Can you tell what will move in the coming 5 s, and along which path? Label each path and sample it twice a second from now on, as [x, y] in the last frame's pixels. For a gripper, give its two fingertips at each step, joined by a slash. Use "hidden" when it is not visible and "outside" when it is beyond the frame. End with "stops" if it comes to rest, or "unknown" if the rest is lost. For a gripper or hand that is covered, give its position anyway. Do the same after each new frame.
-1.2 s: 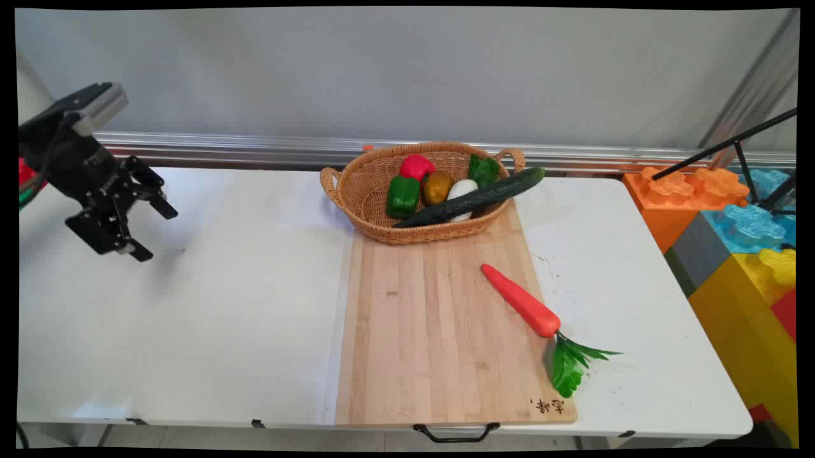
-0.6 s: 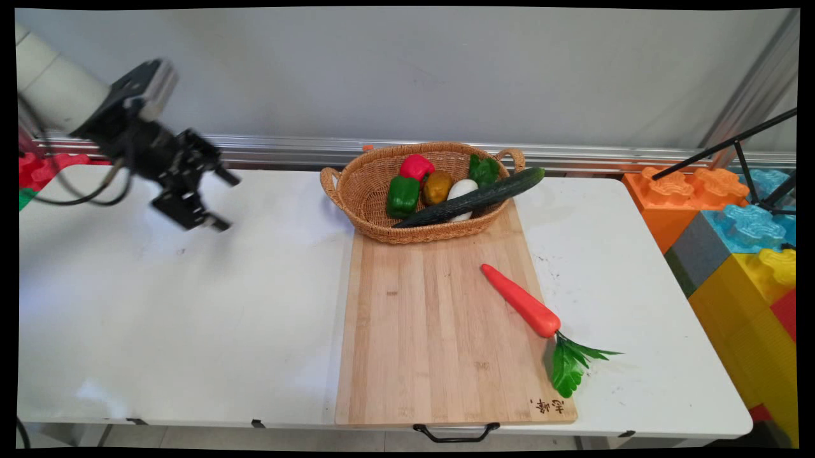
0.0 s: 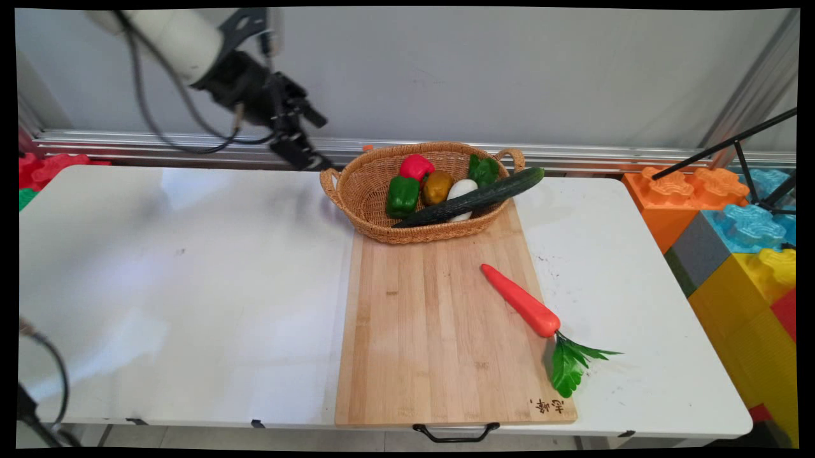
dark green cucumber: [474, 200] [474, 200] [474, 200] [474, 200] [471, 199] [469, 191] [467, 178] [458, 209] [453, 273] [452, 318] [451, 345]
black two-finger gripper: [322, 123]/[327, 165] [375, 143]/[379, 177] [424, 165]/[427, 191] [434, 191]/[440, 213] [438, 200]/[443, 218] [436, 196]/[441, 211] [430, 186]/[435, 201] [418, 217]/[422, 233] [413, 279]/[415, 295] [413, 322]/[415, 339] [415, 344]/[417, 364]

